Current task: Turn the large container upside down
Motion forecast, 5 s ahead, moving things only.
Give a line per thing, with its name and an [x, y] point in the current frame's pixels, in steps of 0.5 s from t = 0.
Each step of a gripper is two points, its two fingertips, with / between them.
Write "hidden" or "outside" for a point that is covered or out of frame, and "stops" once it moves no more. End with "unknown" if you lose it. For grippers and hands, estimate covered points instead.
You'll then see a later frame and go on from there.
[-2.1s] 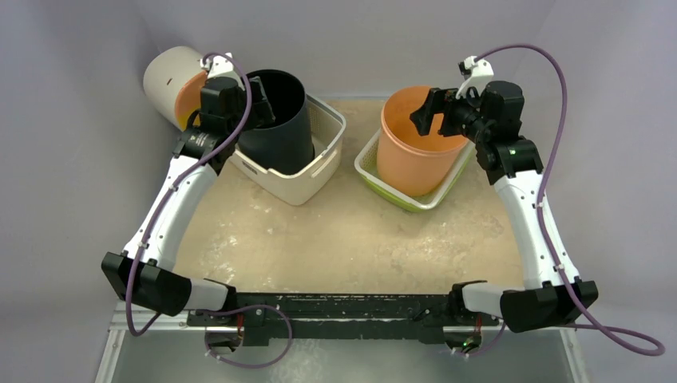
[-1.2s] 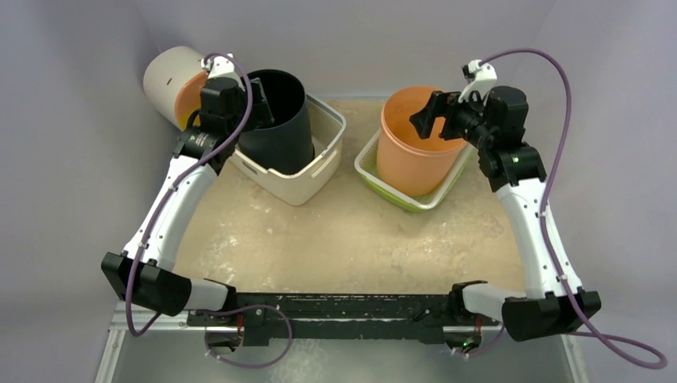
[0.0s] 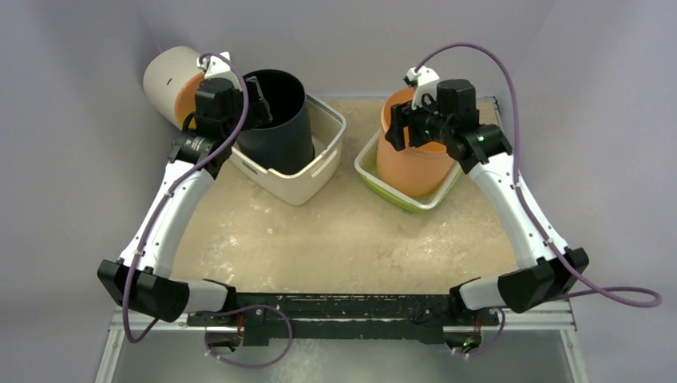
large orange bucket: [421, 141] [421, 141] [432, 133] [463, 117] [488, 106] [500, 98] [464, 83] [396, 149] [361, 196] [342, 229] [337, 245]
white perforated basket: [415, 160] [415, 160] [415, 160] [439, 147] [463, 135] [472, 129] stops
green plastic tray: [415, 165] [415, 165] [415, 165] [438, 152] [462, 140] [471, 135] stops
robot's left gripper: [239, 110]/[265, 104] [235, 113]/[263, 106] [229, 113]/[257, 106] [226, 113]/[255, 105] [228, 116]/[256, 110] [227, 117]/[256, 110] [225, 116]/[254, 109] [224, 116]/[253, 109] [220, 117]/[249, 110] [218, 120]/[247, 112] [217, 122]/[246, 115]
robot's right gripper: [387, 135]/[409, 126] [389, 141]/[407, 134] [398, 142]/[398, 141] [411, 125]/[412, 125] [446, 102]/[447, 102] [451, 95]/[451, 95] [418, 89]/[419, 89] [381, 153]/[381, 152] [364, 184]/[364, 184] [359, 215]/[359, 215] [353, 211]/[353, 212]

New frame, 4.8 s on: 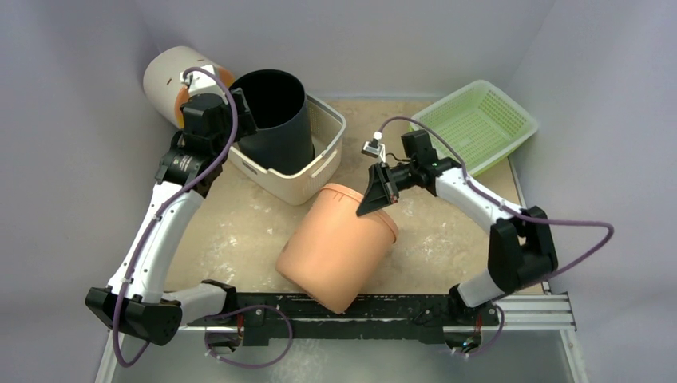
large orange bucket: [337, 246] [337, 242] [343, 222] [345, 211] [341, 217] [332, 225] [312, 235] [324, 214] [336, 219] [350, 231] [371, 216]
robot's right gripper: [356, 214]/[356, 214] [357, 207]/[357, 208] [369, 190]/[370, 191] [372, 177]/[373, 177] [370, 192]/[370, 192] [354, 192]/[353, 193] [336, 196]/[336, 197] [364, 184]/[363, 186] [378, 191]/[377, 199] [388, 183]/[386, 196] [392, 167]/[389, 179]

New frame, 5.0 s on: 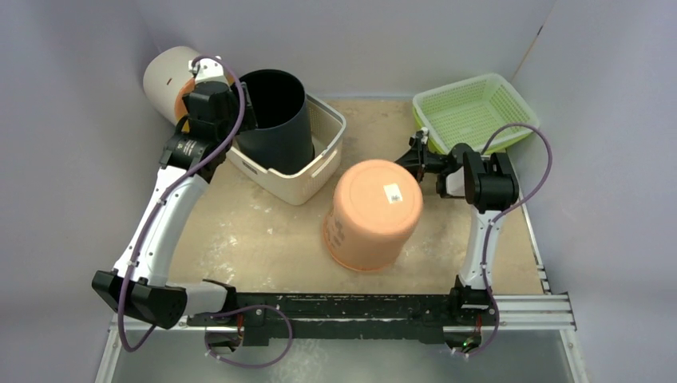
large orange bucket: [372, 215] [374, 189] [383, 193] stops
white perforated basket: [475, 116] [476, 108] [479, 99] [481, 95] [473, 105] stops
green plastic tray: [474, 122] [475, 113] [478, 104] [480, 101] [473, 111] stops
robot's left gripper: [215, 117]/[245, 111] [216, 117]/[246, 112] [219, 119]/[249, 113] [219, 119]/[249, 113] [218, 118]/[248, 112] [220, 118]/[250, 112] [221, 117]/[251, 112] [220, 120]/[249, 114] [223, 119]/[253, 114] [232, 122]/[262, 119] [235, 120]/[264, 116]
robot's right gripper: [392, 166]/[389, 177] [392, 143]/[390, 154] [400, 101]/[395, 110] [396, 100]/[390, 109] [373, 113]/[368, 124] [379, 91]/[371, 96] [347, 92]/[340, 92] [344, 72]/[362, 72] [403, 98]/[437, 95] [424, 122]/[457, 118] [404, 178]/[424, 172]

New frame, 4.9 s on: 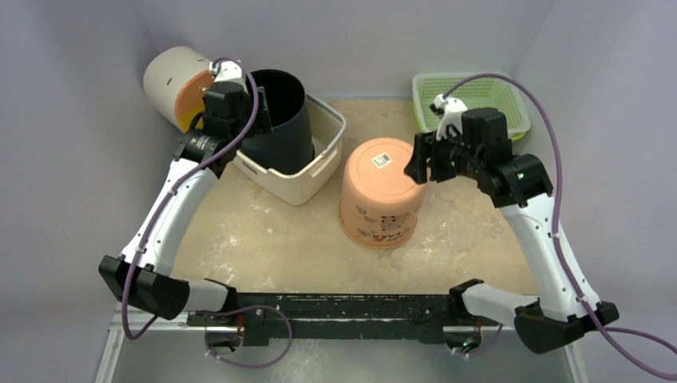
large orange bucket: [383, 193] [383, 193] [383, 193] [381, 180] [378, 164] [378, 160] [380, 152] [380, 124] [367, 98] [358, 92] [358, 92]
robot's left gripper: [234, 120]/[264, 116] [238, 120]/[266, 116] [238, 119]/[266, 114] [237, 119]/[265, 114] [230, 125]/[259, 120] [232, 128]/[260, 123] [229, 127]/[257, 122] [223, 132]/[253, 127] stops
robot's right gripper: [407, 169]/[427, 163] [401, 207]/[416, 199] [395, 217]/[412, 209] [404, 183]/[426, 180] [402, 165]/[423, 163] [377, 195]/[393, 188] [382, 168]/[403, 167] [378, 143]/[399, 142] [363, 109]/[383, 106] [351, 111]/[368, 103] [401, 98]/[422, 94]

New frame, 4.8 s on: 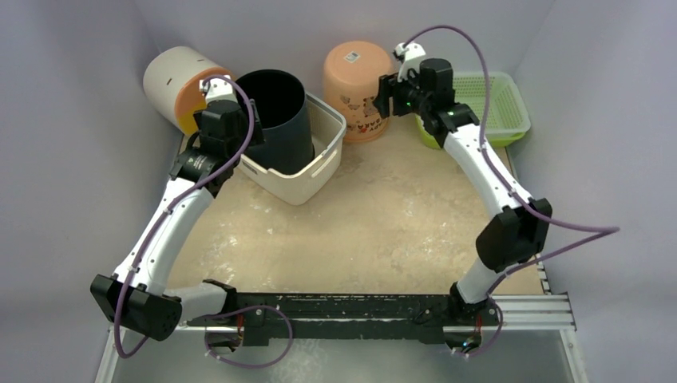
white perforated basket: [471, 107] [471, 107] [471, 107] [473, 106] [464, 100] [447, 109] [409, 144] [360, 186] [349, 220] [351, 231] [360, 241]
green plastic tray: [471, 113] [471, 113] [471, 113] [470, 113] [471, 120] [472, 128] stops
robot's right gripper: [376, 102]/[396, 95] [409, 119]/[428, 117] [416, 115]/[434, 114] [423, 119]/[424, 119] [431, 102]/[435, 102] [443, 94]/[447, 94] [403, 128]/[406, 128] [385, 161]/[385, 161] [383, 185]/[384, 186] [394, 191]/[395, 192] [396, 190]/[397, 192]

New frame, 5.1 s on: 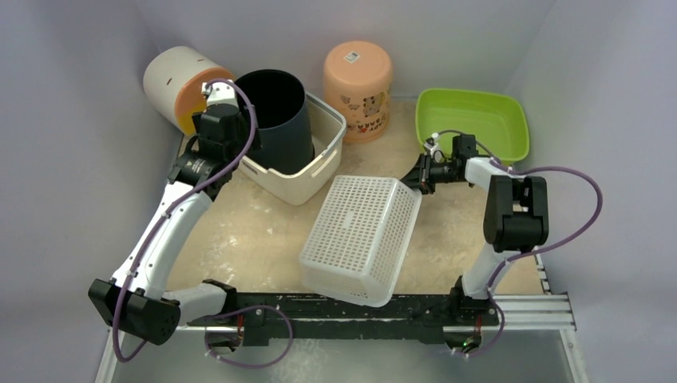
green plastic tray: [472, 127] [472, 127] [472, 127] [472, 127] [472, 127] [473, 129] [449, 95] [419, 96] [409, 112] [425, 116] [438, 111]
robot's right gripper: [396, 188]/[397, 190] [401, 176]/[407, 179] [415, 146]/[424, 147] [427, 135]/[438, 136] [414, 141]/[427, 141] [417, 147]/[418, 146] [414, 87]/[416, 88] [413, 95]/[413, 96] [421, 92]/[420, 93] [451, 111]/[451, 113] [469, 117]/[470, 122]

